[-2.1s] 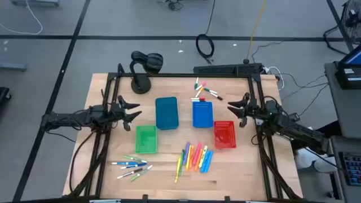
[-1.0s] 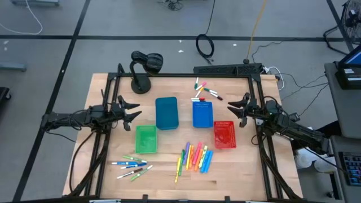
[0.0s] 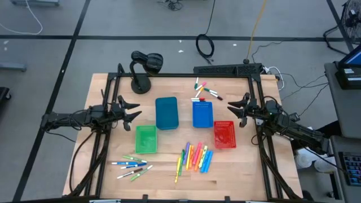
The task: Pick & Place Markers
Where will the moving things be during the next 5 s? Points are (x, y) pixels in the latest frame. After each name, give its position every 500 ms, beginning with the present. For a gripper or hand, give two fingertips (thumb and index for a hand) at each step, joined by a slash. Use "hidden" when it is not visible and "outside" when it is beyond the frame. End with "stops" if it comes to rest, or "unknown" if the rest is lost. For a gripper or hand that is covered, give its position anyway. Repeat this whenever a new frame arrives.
robot's right gripper: (226, 109)/(227, 106) (226, 109)/(227, 106) (226, 109)/(227, 106) (226, 109)/(227, 106) (226, 109)/(227, 106) (226, 109)/(227, 105) (227, 108)/(227, 105) (224, 98)/(228, 94) (215, 100)/(219, 95) (213, 96)/(217, 91) (215, 99)/(219, 95)

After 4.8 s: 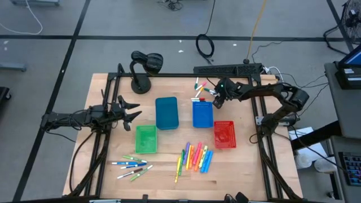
white marker with brown cap: (216, 96) (216, 96) (216, 96) (217, 98) (221, 103) (223, 114) (225, 126) (224, 128) (224, 129) (223, 129) (223, 131)
robot's right gripper: (215, 98)/(219, 93) (216, 102)/(219, 98) (220, 105)/(221, 104) (217, 102)/(217, 102) (219, 102)/(220, 101) (223, 114)/(223, 113) (225, 127)/(225, 126) (224, 130)/(224, 129) stops

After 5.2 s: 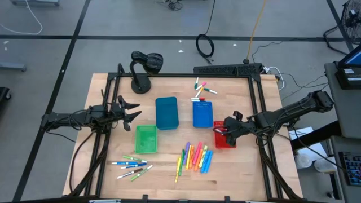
white marker with green cap: (210, 91) (210, 91) (210, 91) (210, 91) (210, 91) (210, 91) (211, 91) (213, 91) (215, 95) (217, 104) (221, 119)
robot's right gripper: (221, 131)/(222, 128) (211, 125)/(212, 119) (211, 105)/(215, 99) (210, 83)/(214, 78) (209, 89)/(212, 84) (210, 95)/(213, 91) (212, 95)/(213, 93) (213, 94)/(213, 94) (214, 89)/(214, 88) (218, 100)/(218, 100) (224, 121)/(225, 121)

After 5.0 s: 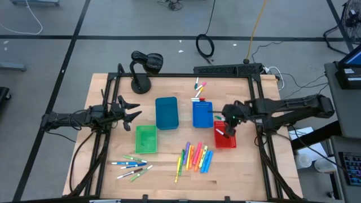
white marker with green cap: (221, 119) (226, 128) (226, 132) (225, 133) (224, 133) (221, 135) (217, 138) stops
robot's right gripper: (224, 121)/(225, 121) (227, 132)/(227, 131) (227, 132)/(227, 132) (226, 133)/(226, 132) (225, 133)/(225, 132) (223, 135)/(225, 132) (221, 136)/(223, 132) (213, 137)/(213, 131) (208, 123)/(209, 118) (209, 97)/(211, 93) (197, 85)/(198, 81)

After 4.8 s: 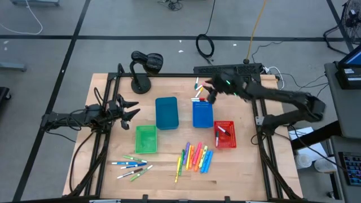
human hand: outside outside outside outside (201, 202)/(210, 196) (191, 201)/(199, 191) (189, 200)/(198, 190) (183, 199)/(194, 185) (187, 200)/(198, 185) (194, 201)/(205, 188) (201, 200)/(212, 189)
robot's right gripper: (202, 85)/(204, 81) (190, 90)/(191, 86) (186, 101)/(186, 100) (187, 94)/(187, 94) (189, 100)/(189, 100) (186, 101)/(186, 101) (186, 100)/(186, 100) (183, 90)/(183, 90) (185, 98)/(185, 98) (192, 99)/(192, 99) (199, 96)/(199, 96)

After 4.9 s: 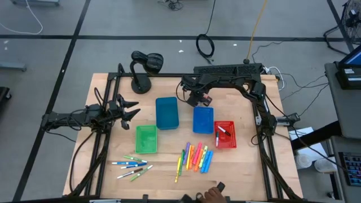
white marker with red cap: (201, 99) (201, 99) (201, 99) (202, 99) (206, 100) (210, 100) stops
human hand: (201, 200)/(212, 188) (201, 201)/(209, 193) (195, 201)/(203, 192) (198, 201)/(206, 192) (203, 202)/(213, 194) (210, 201)/(222, 195) (212, 200)/(223, 196) (213, 199)/(218, 192) (214, 197)/(214, 185) (214, 195)/(212, 182) (214, 195)/(211, 184)
robot's right gripper: (198, 97)/(198, 97) (190, 100)/(190, 100) (187, 102)/(187, 102) (191, 104)/(191, 104) (195, 99)/(195, 99) (204, 95)/(204, 95) (203, 91)/(203, 91) (194, 67)/(194, 67) (193, 71)/(194, 62) (191, 84)/(191, 77) (195, 89)/(195, 84)

